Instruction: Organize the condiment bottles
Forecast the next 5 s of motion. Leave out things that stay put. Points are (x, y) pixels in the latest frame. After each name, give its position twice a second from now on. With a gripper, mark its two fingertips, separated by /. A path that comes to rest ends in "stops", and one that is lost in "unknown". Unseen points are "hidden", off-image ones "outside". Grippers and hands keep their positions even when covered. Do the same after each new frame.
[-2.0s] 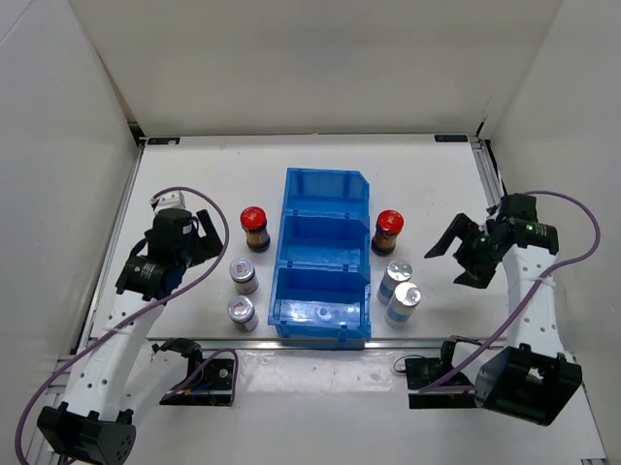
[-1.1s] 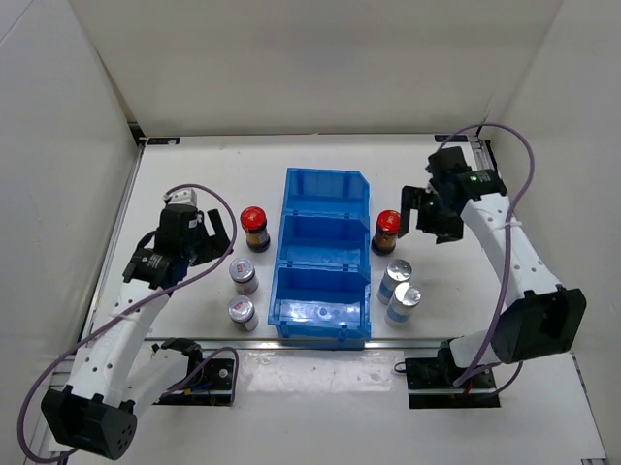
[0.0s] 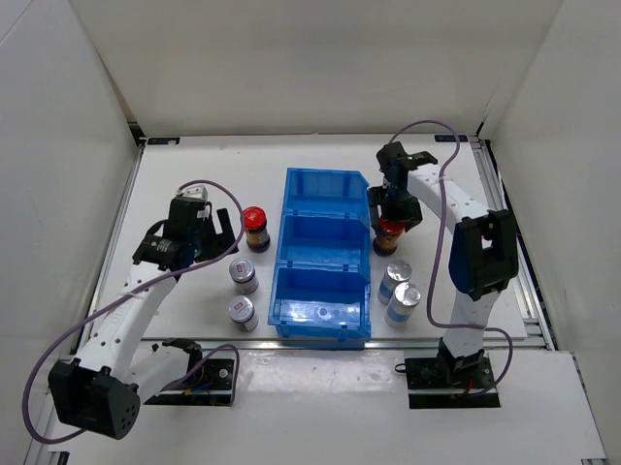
red-lidded sauce jar: (387, 233) (386, 176) (360, 184) (350, 191) stops
red-lidded sauce jar: (255, 229) (255, 229) (255, 229) (255, 229) (255, 229) (255, 229) (255, 229) (252, 229) (262, 174) (308, 190) (307, 192)
robot's left gripper: (203, 251)/(235, 244) (204, 252)/(236, 245) (204, 249)/(236, 242) (202, 248)/(234, 241) (205, 237)/(238, 232) (230, 215)/(260, 211) (244, 215)/(272, 213) (241, 217)/(265, 214) (258, 139)/(284, 138) (302, 174)/(325, 175) (299, 181)/(321, 180)
robot's right gripper: (378, 232)/(405, 230) (373, 171)/(399, 169) (336, 182)/(359, 177) (338, 192)/(360, 188) (338, 177)/(369, 175) (351, 119)/(387, 119) (372, 131)/(405, 135) (385, 132)/(417, 138) (385, 131)/(417, 137) (395, 137)/(427, 144) (404, 142)/(435, 151)

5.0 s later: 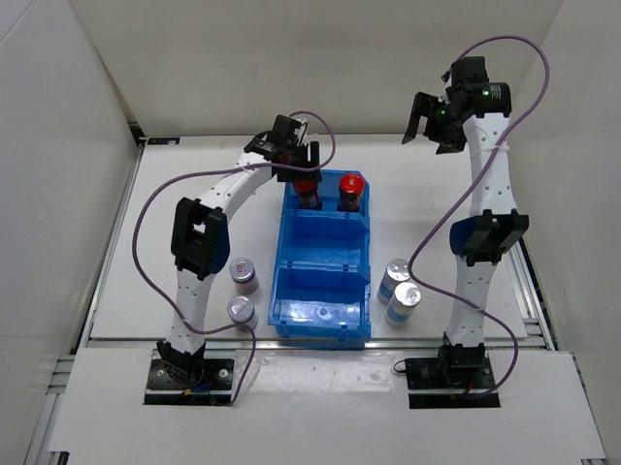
silver-capped shaker with blue label: (394, 281) (394, 281) (394, 281) (396, 280) (378, 218) (356, 207) (353, 213) (349, 233) (350, 240) stops
robot's left gripper: (299, 181)/(321, 180) (281, 143)/(310, 140) (228, 200)/(260, 196) (219, 210)/(252, 207) (217, 213)/(250, 209) (216, 213)/(249, 209) (215, 213)/(248, 210) (215, 215)/(248, 212) (215, 218)/(248, 215) (214, 221)/(247, 218) (214, 223)/(247, 219)
robot's right gripper: (404, 142)/(435, 151) (376, 195)/(409, 198) (385, 272)/(419, 274) (386, 273)/(410, 273) (373, 211)/(397, 210) (343, 204)/(365, 198) (340, 205)/(362, 199) (339, 227)/(360, 220) (341, 235)/(363, 228) (362, 226)/(397, 217) (389, 291)/(428, 292)

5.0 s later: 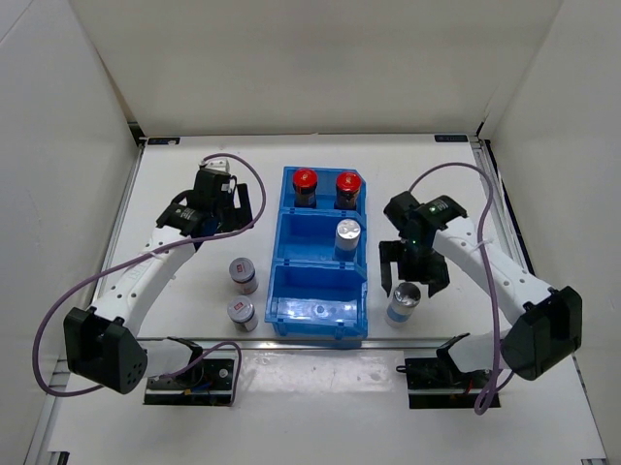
silver-capped shaker with blue label: (403, 304) (403, 299) (384, 189) (326, 203) (308, 221) (310, 228) stops
robot's left gripper: (215, 223)/(247, 219) (214, 227)/(246, 224) (213, 228)/(246, 224) (211, 230)/(244, 226) (213, 231)/(246, 228) (213, 237)/(245, 233) (214, 245)/(246, 241) (221, 257)/(253, 255) (226, 269)/(256, 267) (224, 268)/(247, 266) (239, 203)/(265, 204)
robot's right gripper: (390, 294)/(428, 294) (395, 292)/(420, 293) (379, 179)/(405, 182) (309, 195)/(331, 186) (311, 216)/(330, 208) (306, 225)/(325, 217) (300, 230)/(327, 219) (287, 179)/(321, 169) (297, 176)/(333, 168) (322, 177)/(362, 172) (365, 210)/(406, 211)

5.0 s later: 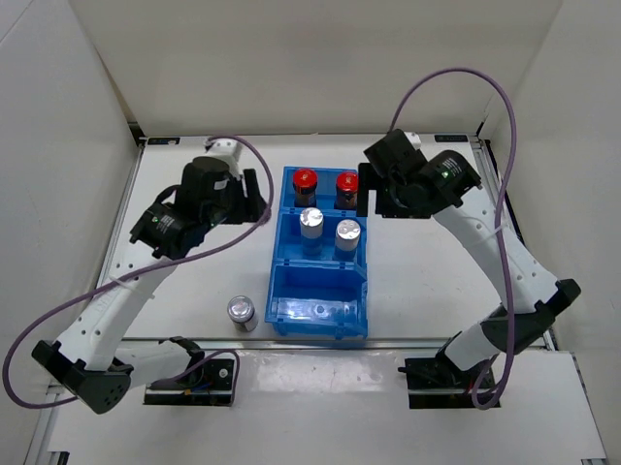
small grey-lidded spice jar: hidden (327, 270) hidden hidden hidden (328, 290) stops
small grey-lidded spice jar: (243, 313) (243, 313) (243, 313) (243, 313) (243, 313) (243, 313) (243, 313) (242, 311) (239, 303) (258, 254) (289, 269)
robot's left gripper: (239, 203)/(265, 204) (312, 260)/(335, 270) (327, 273)/(348, 286) (327, 277)/(346, 292) (317, 265)/(344, 284) (248, 279)/(282, 286) (226, 316)/(261, 314) (222, 317)/(256, 313) (226, 308)/(251, 305) (245, 245)/(273, 243) (277, 261)/(302, 268)
robot's right gripper: (365, 210)/(406, 212) (409, 222)/(451, 230) (404, 234)/(445, 233) (409, 232)/(450, 231) (410, 234)/(452, 232) (406, 238)/(446, 235) (404, 242)/(444, 238) (401, 242)/(441, 238) stops

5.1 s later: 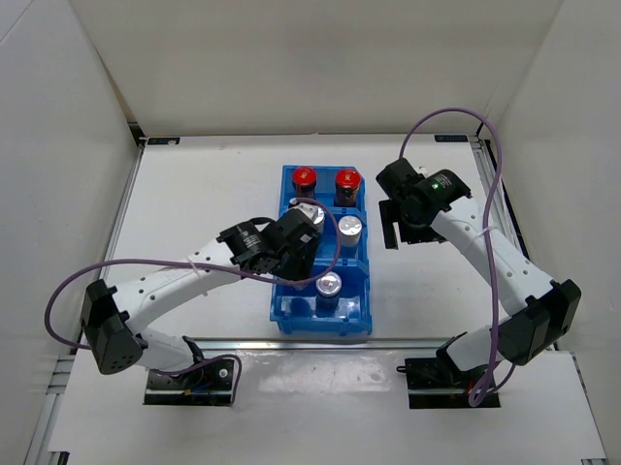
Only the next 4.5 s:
small grey-lidded spice jar: (297, 273) (295, 287) (298, 289) stops
robot's left gripper: (282, 266)/(306, 274) (286, 279)/(309, 290) (284, 273)/(313, 288) (246, 206)/(283, 212) (172, 231)/(204, 221) (174, 218)/(203, 202) (175, 218)/(204, 204) (181, 237)/(211, 229) (189, 229)/(218, 227) (186, 223)/(216, 221)
robot's right gripper: (399, 245)/(439, 239) (399, 245)/(438, 239) (396, 243)/(435, 237) (395, 239)/(434, 233) (398, 236)/(438, 231) (404, 238)/(445, 234) (403, 247)/(443, 243) (394, 233)/(432, 224) (375, 230)/(412, 222) (379, 231)/(416, 225)

